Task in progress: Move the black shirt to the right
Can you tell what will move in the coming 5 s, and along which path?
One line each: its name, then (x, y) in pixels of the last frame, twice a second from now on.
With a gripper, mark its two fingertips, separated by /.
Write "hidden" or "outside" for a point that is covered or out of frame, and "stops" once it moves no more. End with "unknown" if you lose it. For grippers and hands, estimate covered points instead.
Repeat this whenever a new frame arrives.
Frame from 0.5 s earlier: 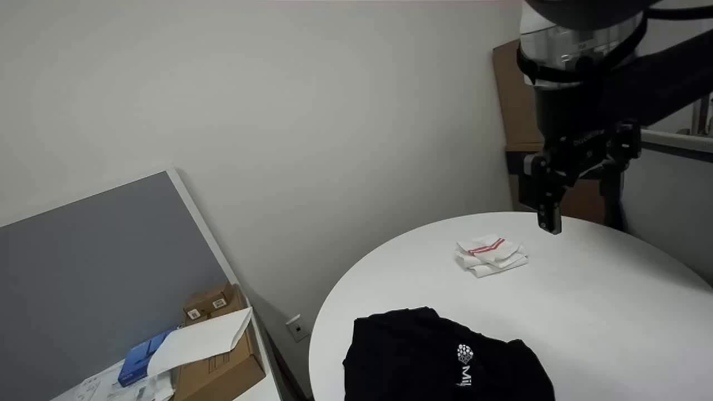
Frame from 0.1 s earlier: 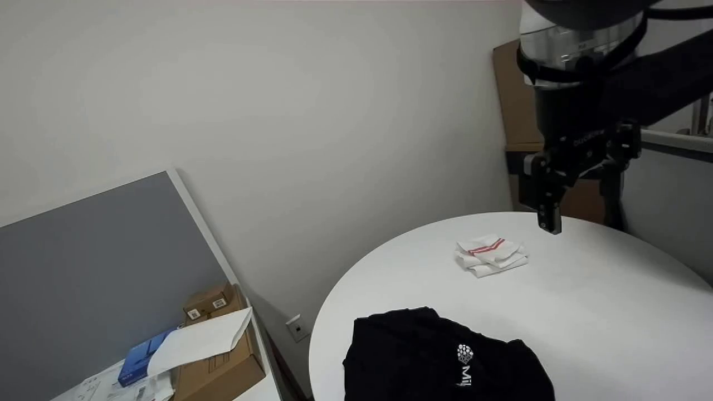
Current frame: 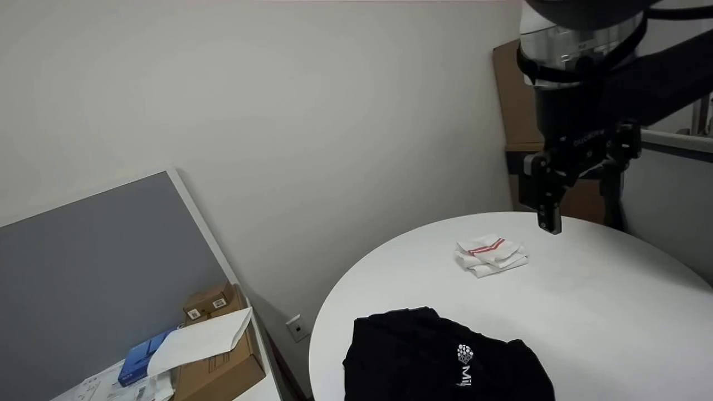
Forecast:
black shirt: (439, 365) (439, 365) (439, 365) (439, 365) (439, 365) (440, 364) (442, 363) (444, 361) (446, 325) (435, 267) (390, 221)
gripper: (608, 197)/(554, 229) (573, 215)/(526, 245) (520, 246)/(486, 275) (502, 275)/(473, 301) (488, 306)/(460, 329) (486, 326)/(460, 350) (479, 345)/(468, 356) (474, 340)/(472, 342) (449, 268)/(448, 269) (406, 178)/(405, 179) (354, 69)/(352, 70)

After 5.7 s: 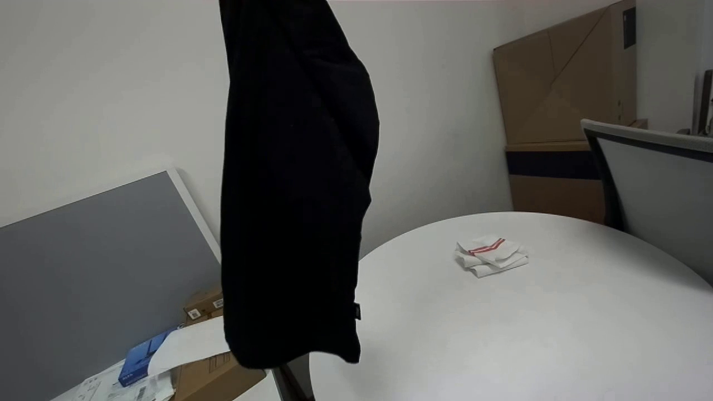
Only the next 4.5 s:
black shirt: (295, 182) (390, 193) (413, 224) (433, 258) (491, 295) (541, 320) (574, 338) stops
gripper: outside (342, 48)/(340, 49) (381, 93)/(379, 95) (417, 165)/(416, 167) (512, 232)/(511, 234) (673, 257)/(664, 266) outside/(704, 270) (656, 217)/(606, 252) (599, 231)/(548, 268) (600, 231)/(549, 268)

